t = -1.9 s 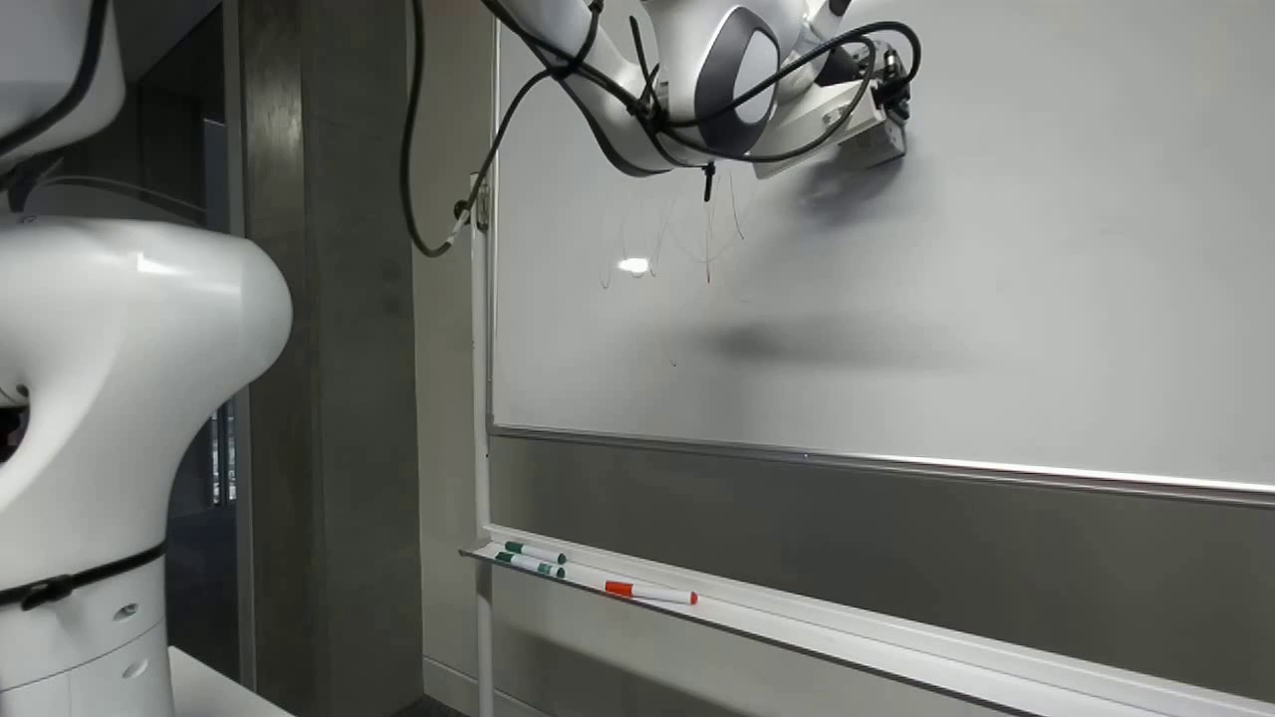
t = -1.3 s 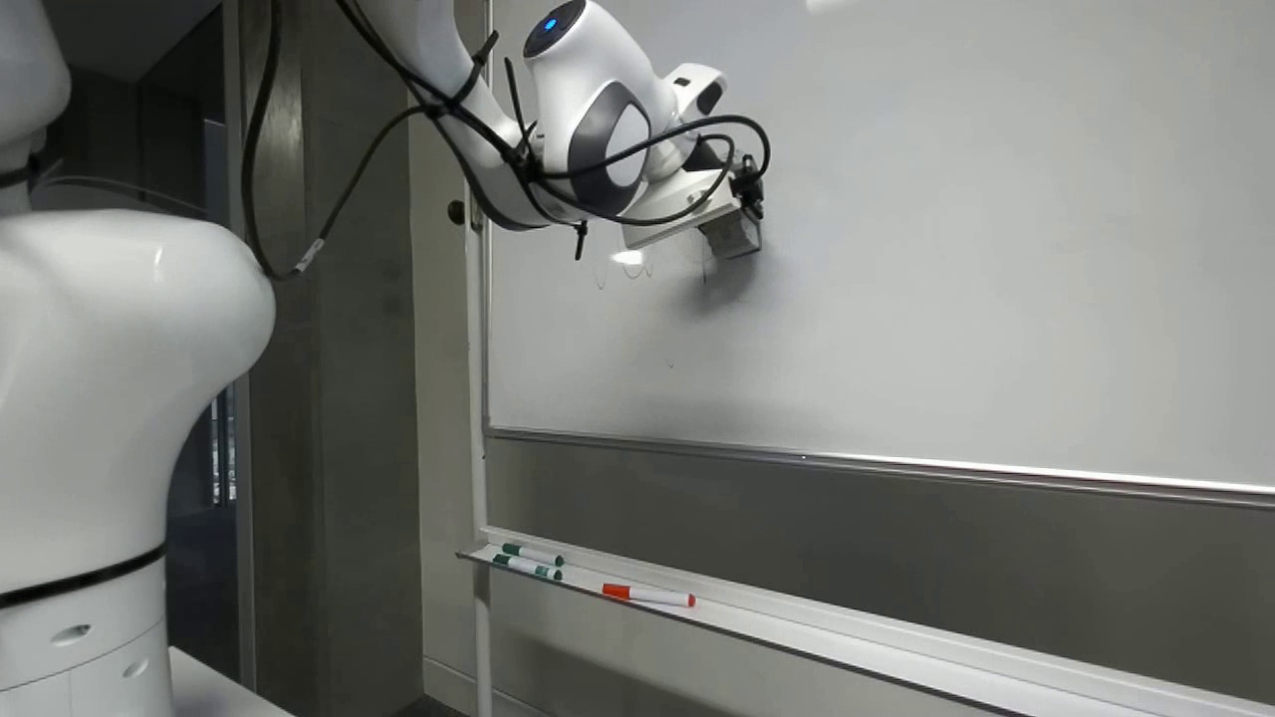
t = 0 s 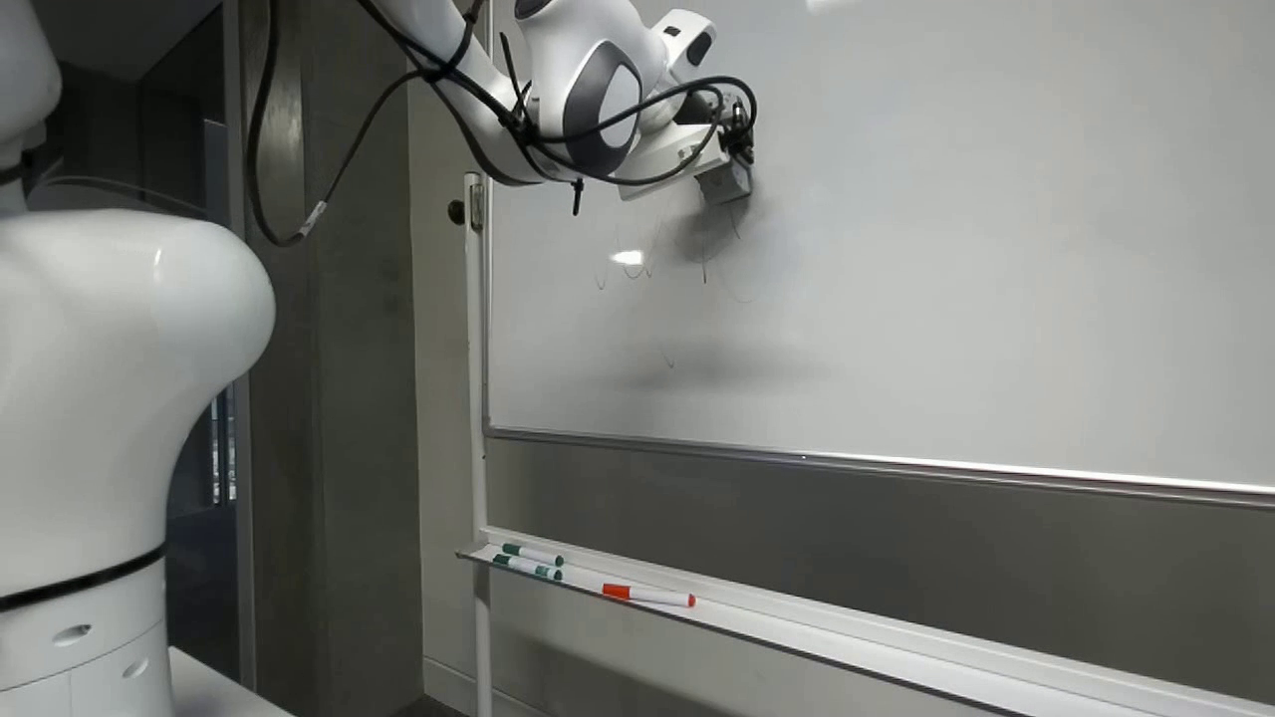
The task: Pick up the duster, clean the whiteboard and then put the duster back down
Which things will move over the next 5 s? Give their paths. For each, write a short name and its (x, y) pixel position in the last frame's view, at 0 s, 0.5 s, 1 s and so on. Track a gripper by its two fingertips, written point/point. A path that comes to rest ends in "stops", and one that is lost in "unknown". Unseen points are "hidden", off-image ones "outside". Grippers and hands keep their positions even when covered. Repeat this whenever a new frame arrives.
grey whiteboard duster: (725, 161) (712, 176) (676, 186) (653, 194) (631, 202) (609, 211) (650, 225) (696, 240) (765, 255) stops
gripper: (747, 163)/(710, 177) (731, 180)/(695, 192) (698, 188)/(664, 198) (617, 202)/(585, 210) (597, 206)/(565, 215) (618, 210)/(586, 221) (654, 222)/(621, 234) (709, 242)/(673, 253) (788, 258)/(747, 270) stops

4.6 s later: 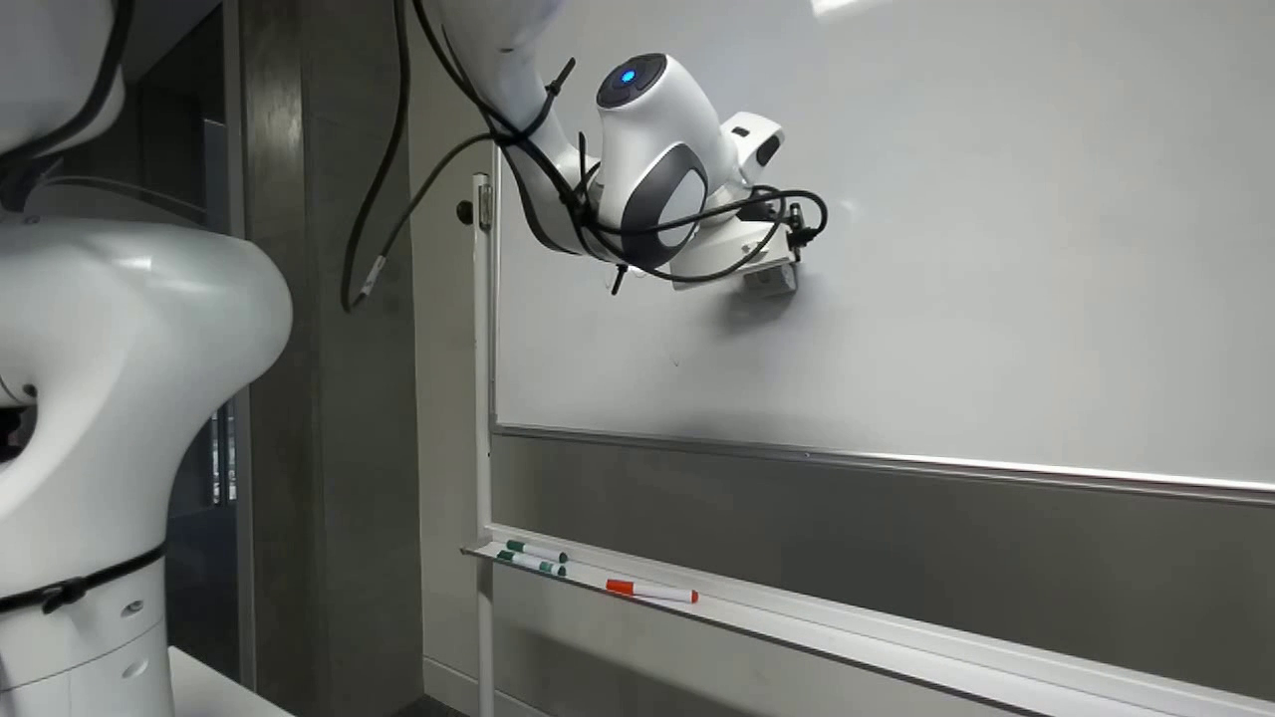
grey whiteboard duster: (771, 257) (762, 259) (707, 259) (639, 256) (571, 249) (575, 257) (604, 271) (637, 287) (672, 301) (707, 314) (702, 324)
gripper: (792, 262)/(751, 272) (784, 262)/(744, 272) (727, 262)/(690, 274) (653, 260)/(619, 270) (569, 249)/(537, 257) (583, 252)/(551, 260) (620, 272)/(588, 280) (656, 292)/(622, 300) (704, 313)/(668, 322) (747, 324)/(710, 335) (745, 325)/(708, 336)

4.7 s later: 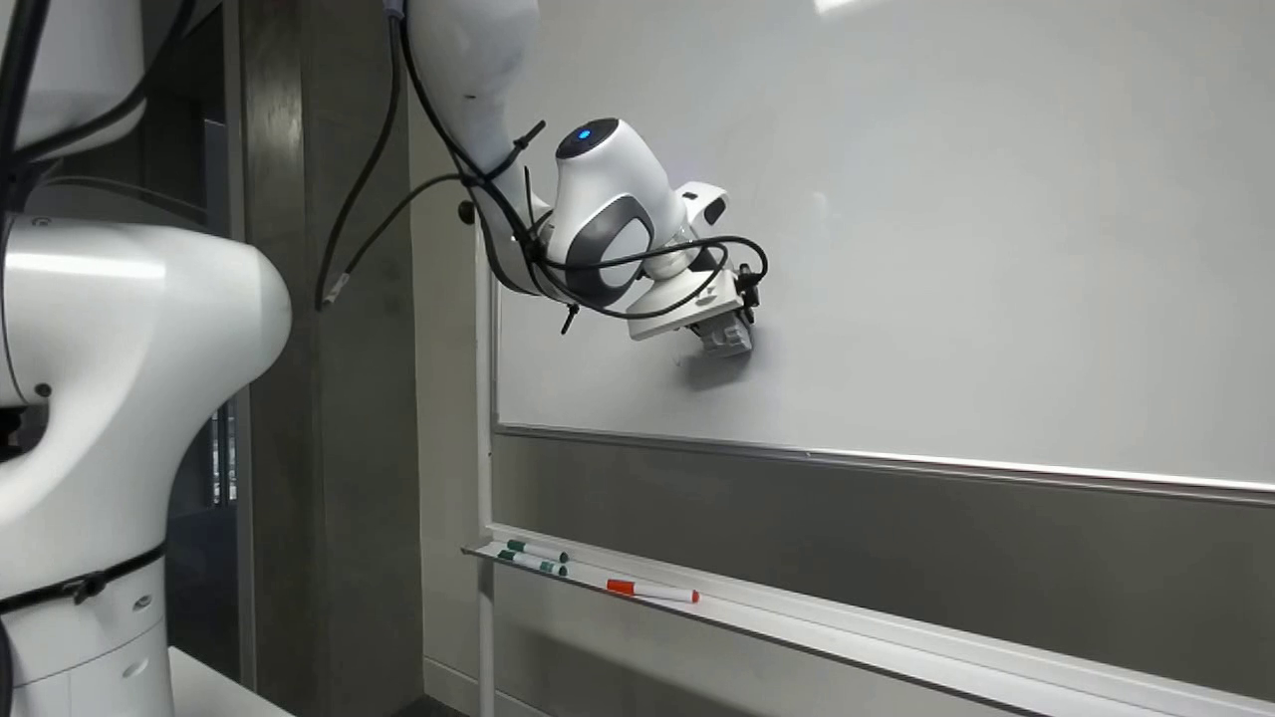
grey whiteboard duster: (719, 319) (693, 327) (667, 336) (647, 334) (638, 309) (631, 271) (638, 217) (677, 151) (763, 73) (782, 61) (758, 96)
gripper: (747, 324)/(710, 335) (741, 329)/(704, 340) (701, 344)/(665, 353) (668, 340)/(634, 349) (661, 312)/(628, 322) (652, 275)/(620, 287) (654, 218)/(623, 231) (696, 152)/(664, 168) (792, 68)/(757, 92) (821, 41)/(783, 69) (777, 103)/(740, 125)

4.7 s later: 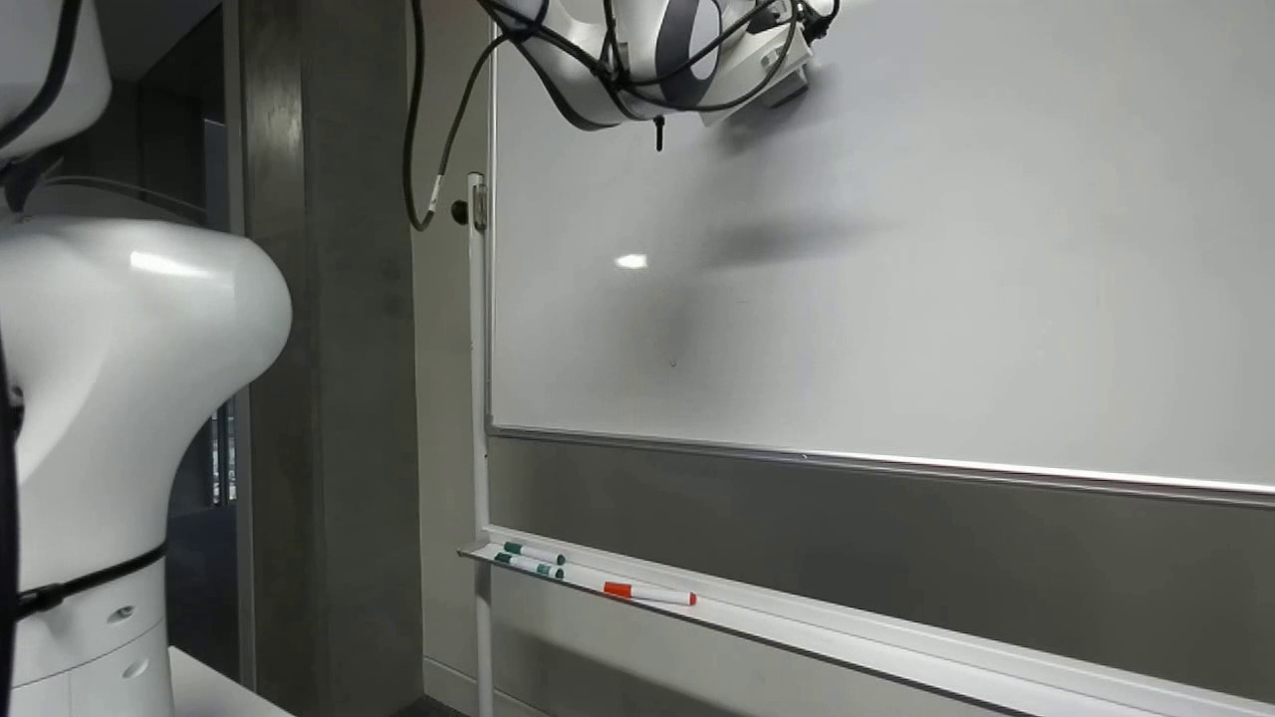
grey whiteboard duster: (779, 66) (747, 111) (715, 155) (674, 269) (649, 339) (635, 382) (620, 425) (616, 436) (616, 436) (619, 444) (631, 489)
gripper: (806, 62)/(768, 88) (768, 111)/(731, 134) (745, 149)/(706, 171) (700, 279)/(658, 289) (677, 390)/(635, 390) (644, 455)/(602, 452) (635, 456)/(592, 453) (635, 456)/(592, 453) (635, 456)/(592, 453) (637, 455)/(595, 453) (644, 520)/(603, 510)

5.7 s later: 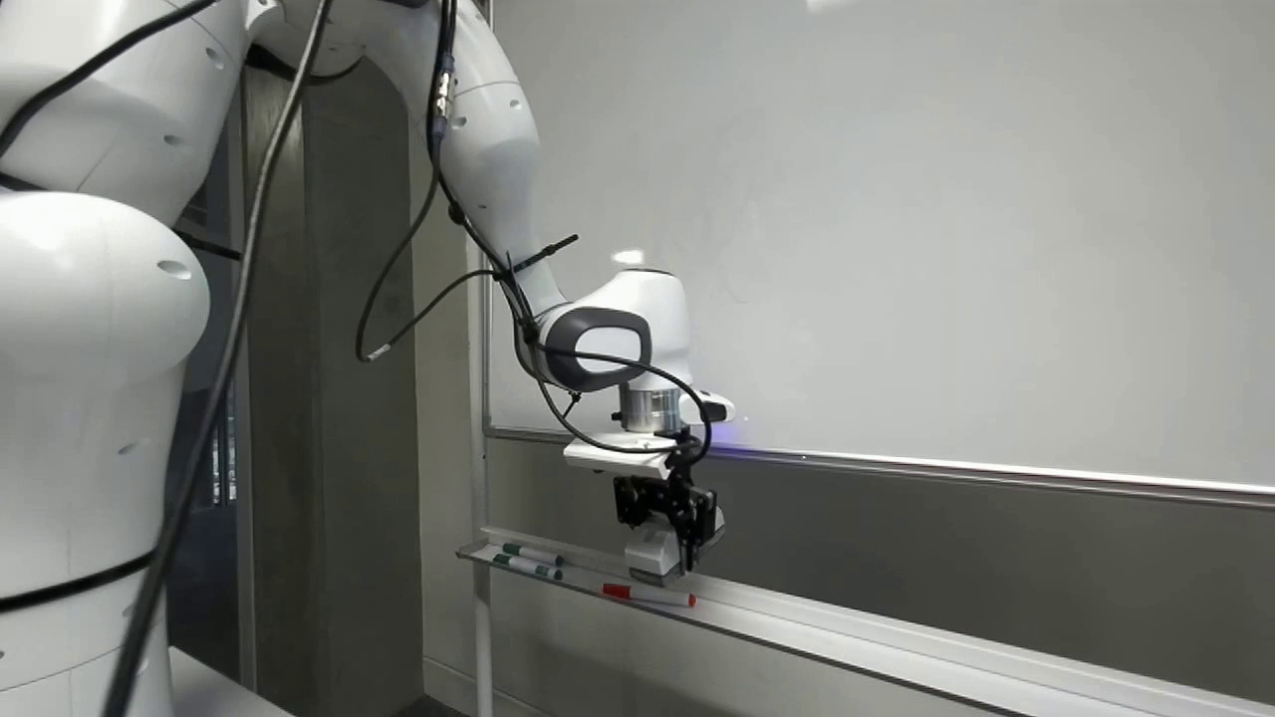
grey whiteboard duster: (673, 544) (694, 553) (701, 564) (707, 575) (705, 585) (704, 591) (707, 590) (711, 599) stops
gripper: (688, 572)/(650, 560) (716, 576)/(678, 565) (733, 584)/(694, 573) (729, 602)/(690, 589) (726, 610)/(687, 598) (725, 618)/(685, 605) (728, 615)/(688, 603) (731, 625)/(685, 611) (738, 624)/(679, 605) (750, 586)/(690, 570) (739, 502)/(677, 490)

